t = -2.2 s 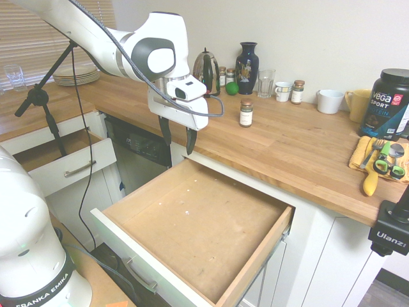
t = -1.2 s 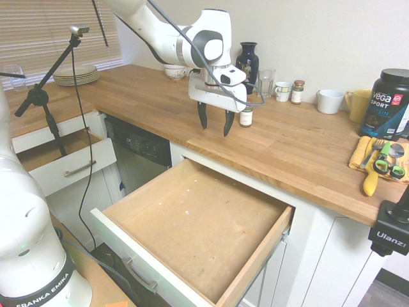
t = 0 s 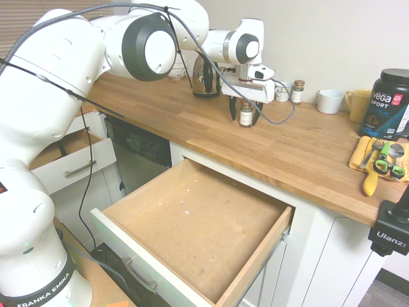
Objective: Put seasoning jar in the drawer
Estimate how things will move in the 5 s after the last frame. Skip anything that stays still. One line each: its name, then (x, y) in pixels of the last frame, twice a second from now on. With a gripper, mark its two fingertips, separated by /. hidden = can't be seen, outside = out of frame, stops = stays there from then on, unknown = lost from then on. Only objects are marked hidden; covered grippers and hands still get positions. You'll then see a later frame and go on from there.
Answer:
gripper: (254, 124)/(237, 119) (253, 123)/(238, 119) (248, 123)/(239, 121) (242, 125)/(240, 124) (241, 125)/(241, 125) (244, 117)/(241, 116) (249, 118)/(238, 115) (258, 115)/(240, 111) (257, 117)/(239, 113) (255, 121)/(237, 117) (251, 122)/(238, 118)

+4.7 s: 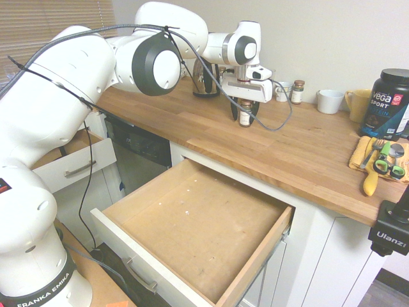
seasoning jar with white label: (245, 113) (244, 111) (241, 110) (235, 114) (229, 117) (218, 132) (204, 156) (189, 179) (188, 203) (189, 213) (190, 214)
gripper: (253, 122)/(237, 118) (251, 122)/(238, 118) (248, 116)/(240, 114) (240, 112)/(233, 109) (234, 124)/(227, 121) (220, 139)/(212, 135) (190, 168)/(183, 162) (190, 192)/(183, 186) (192, 219)/(185, 213) (194, 225)/(187, 219) (193, 223)/(186, 216)

